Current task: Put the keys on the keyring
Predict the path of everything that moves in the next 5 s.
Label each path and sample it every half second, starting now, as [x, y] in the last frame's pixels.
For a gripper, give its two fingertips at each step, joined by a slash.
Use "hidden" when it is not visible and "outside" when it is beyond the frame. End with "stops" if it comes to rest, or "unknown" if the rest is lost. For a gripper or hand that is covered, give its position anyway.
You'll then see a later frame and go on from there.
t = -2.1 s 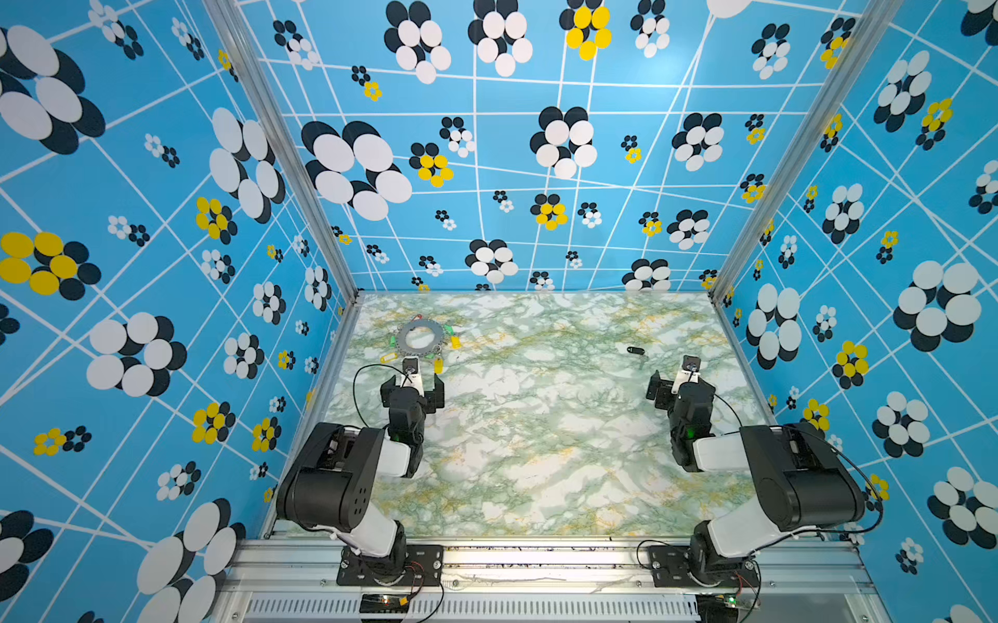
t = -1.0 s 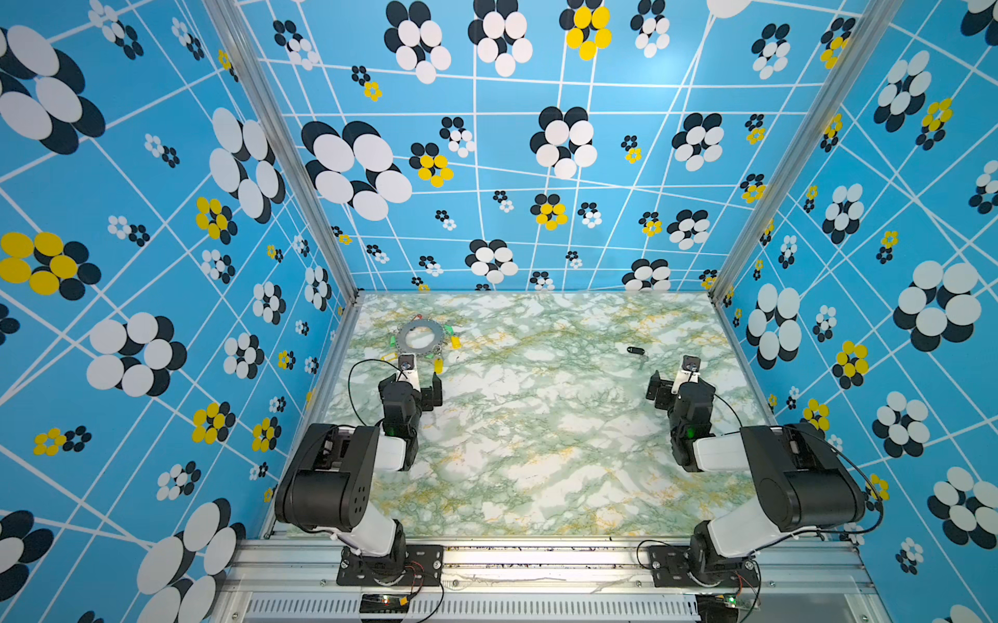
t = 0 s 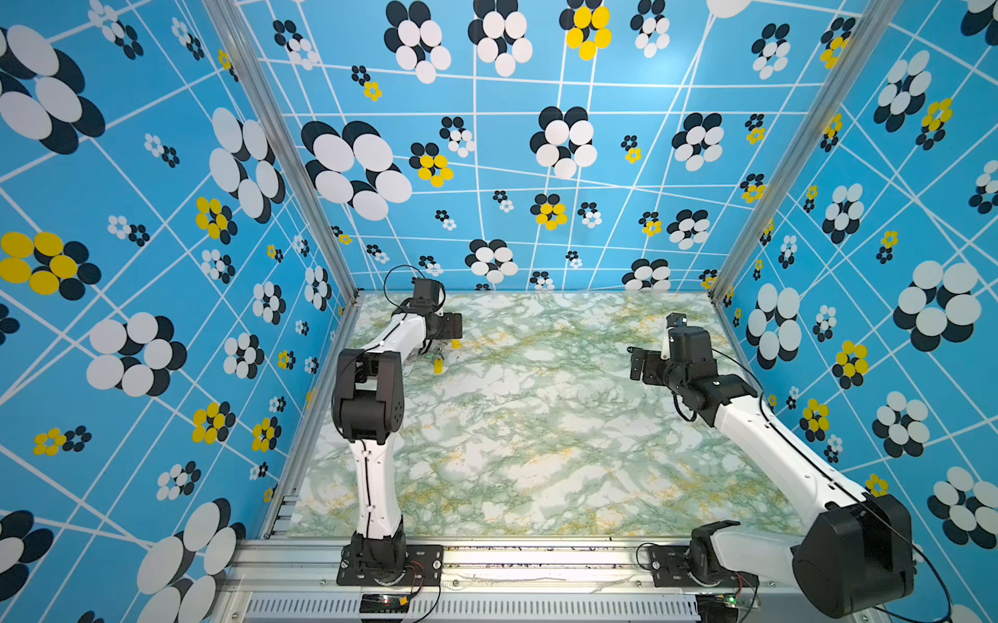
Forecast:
large metal keyring with colored tags: [421, 336] [421, 336] [452, 379] [483, 422] [509, 457] [511, 457] [511, 456] [511, 453] stops
robot's left gripper: [423, 327]/[454, 324] [426, 334]/[455, 329] [443, 349]/[470, 345] [501, 410]/[525, 414] [510, 466]/[536, 474] [488, 425]/[518, 428] [480, 434]/[509, 434] [476, 438]/[504, 437] stops
robot's right gripper: [633, 357]/[673, 362] [630, 359]/[669, 363] [631, 360]/[670, 364] [628, 362]/[667, 365] [607, 379]/[643, 381] [553, 424]/[575, 419] [535, 450]/[550, 447] [524, 479]/[536, 479] [527, 466]/[541, 466] [533, 451]/[547, 451] [534, 457]/[546, 455]

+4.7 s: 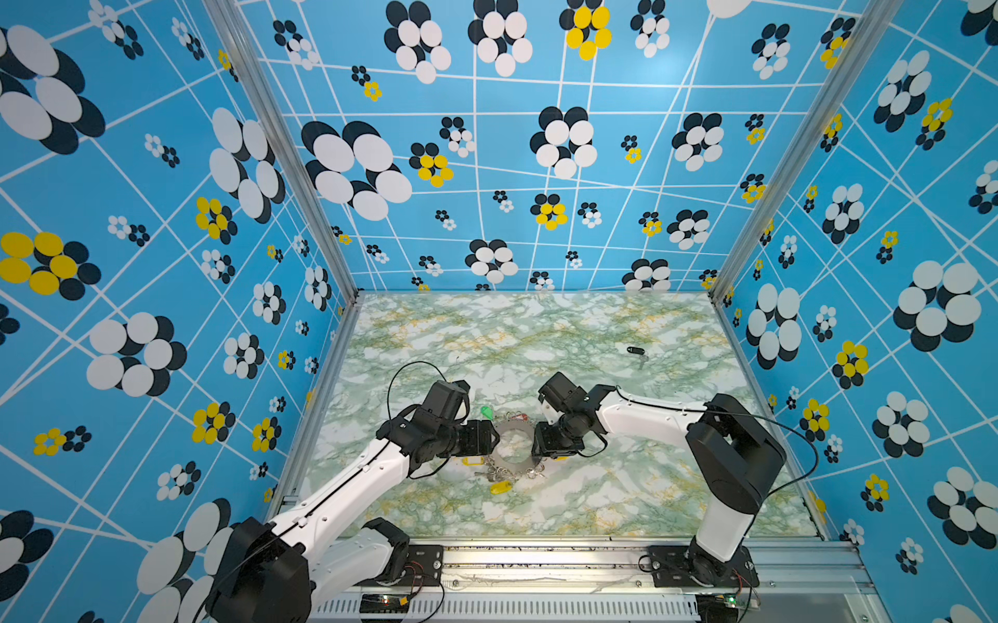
large metal keyring with colored tags: [513, 445] [510, 445] [509, 444] [508, 444] [508, 444] [508, 444] [508, 444] [508, 444] [508, 444] [520, 439] [550, 424]
robot's left gripper: [471, 440]/[499, 437] [471, 439]/[499, 436] [470, 439]/[498, 436] [470, 438]/[498, 435] [470, 438]/[498, 435] [470, 440]/[497, 437] [469, 440]/[497, 437] [469, 439]/[497, 436] [469, 437]/[496, 435] [474, 429]/[499, 427] [522, 390]/[538, 398]
robot's right gripper: [533, 454]/[547, 454] [534, 462]/[543, 459] [535, 459]/[537, 458] [533, 458]/[533, 458] [533, 457]/[539, 455] [534, 458]/[539, 456] [532, 457]/[540, 454] [532, 458]/[536, 457] [535, 458]/[536, 458] [542, 437]/[542, 437] [562, 402]/[562, 402]

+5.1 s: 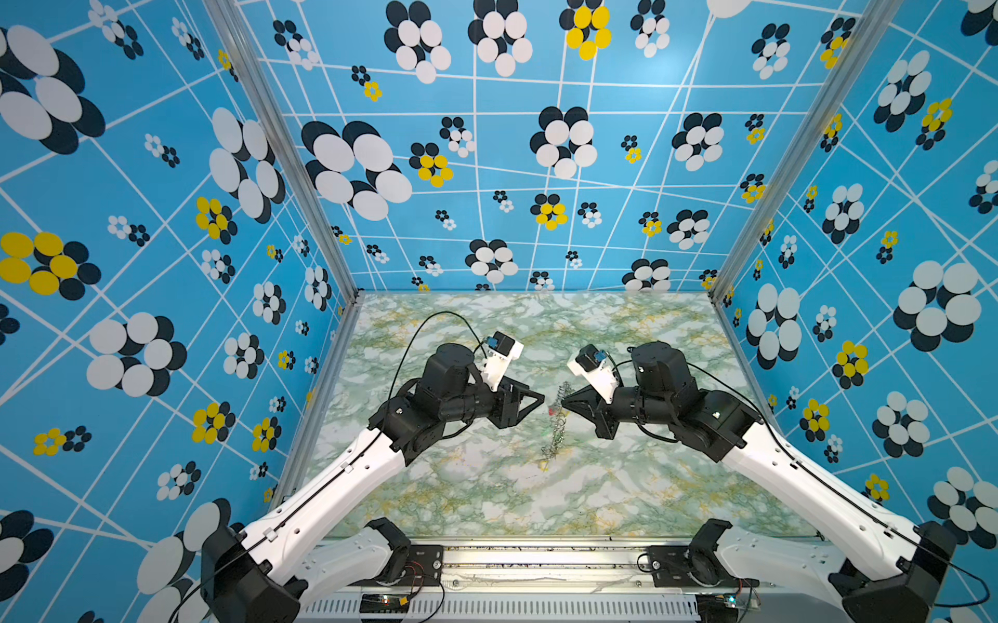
robot's left gripper: [529, 389]/[543, 398] [549, 383]/[554, 390] [559, 383]/[563, 389] [567, 385]/[569, 388] [569, 383]/[569, 383] [568, 387]/[568, 387] [567, 396]/[568, 397] [570, 401]/[570, 401] stops
robot's right gripper: [563, 403]/[563, 403] [563, 400]/[563, 400] [566, 392]/[566, 392] [570, 386]/[570, 386] [571, 383]/[571, 383] [579, 396]/[581, 380] [589, 397]/[592, 379] [579, 408]/[580, 395] [579, 407]/[580, 396] [580, 404]/[581, 397] [578, 406]/[578, 406]

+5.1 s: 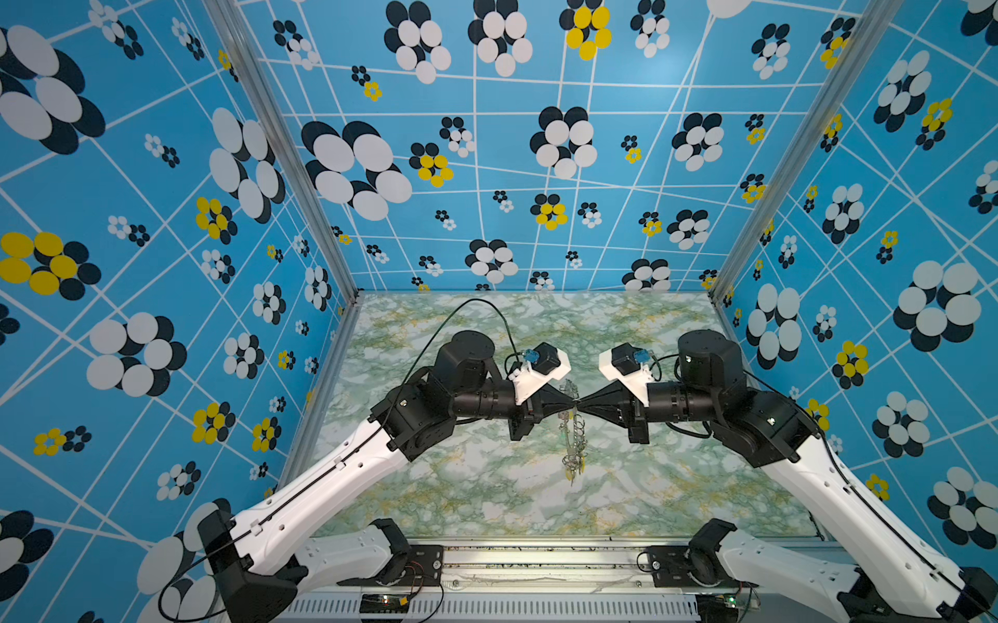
large metal keyring with colored tags: [572, 424] [568, 427] [571, 416] [572, 412] [574, 414] [576, 419] [570, 418] [562, 412] [556, 410] [556, 419] [549, 416]
robot's left gripper: [574, 404]/[574, 404] [569, 387]/[573, 398] [570, 381]/[575, 393] [573, 379]/[576, 386] [578, 383]/[579, 386] [579, 385]/[579, 385] [573, 391]/[574, 391] [566, 389]/[566, 389] [559, 386]/[559, 386] [556, 389]/[556, 389] [549, 390]/[549, 390]
robot's right gripper: [578, 406]/[578, 406] [581, 401]/[581, 401] [584, 389]/[584, 389] [583, 390]/[583, 390] [582, 388]/[582, 388] [582, 388]/[582, 388] [587, 400]/[589, 387] [590, 392]/[604, 367] [609, 365]/[641, 364] [640, 354]/[663, 366] [642, 353]/[656, 360]

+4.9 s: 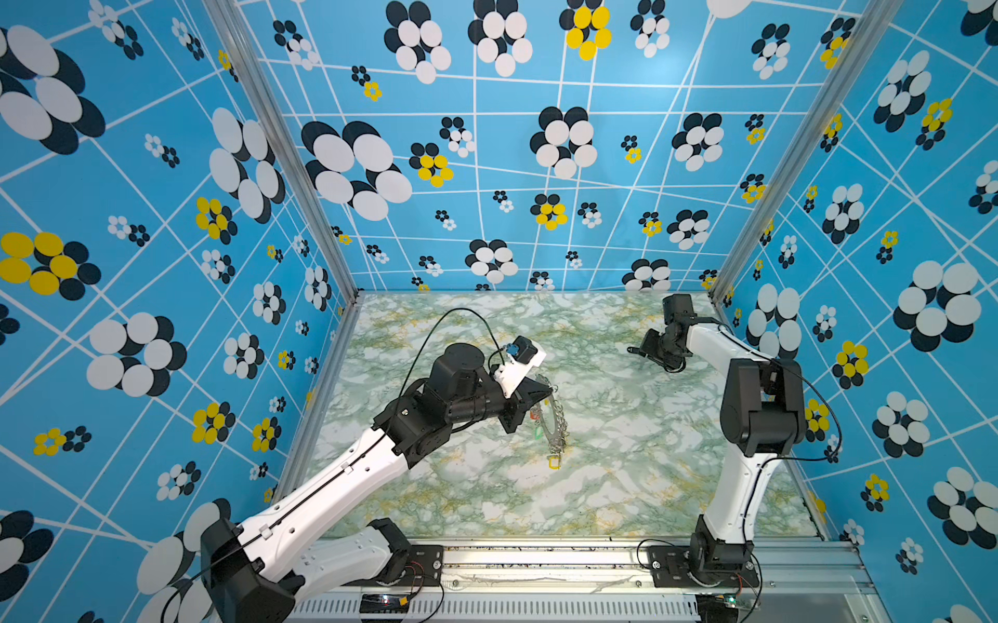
key with black tag: [638, 352] [638, 352] [638, 352] [638, 352] [638, 352] [638, 352] [638, 352] [638, 352] [638, 350] [624, 385] [624, 385]
robot's right gripper: [641, 352]/[657, 360] [645, 350]/[654, 354] [644, 347]/[651, 350] [645, 349]/[650, 351] [645, 353]/[649, 355] [645, 353]/[648, 355] [646, 355]/[649, 357] [647, 354]/[649, 355] [647, 353]/[647, 353] [631, 385]/[635, 387] [629, 377]/[636, 379]

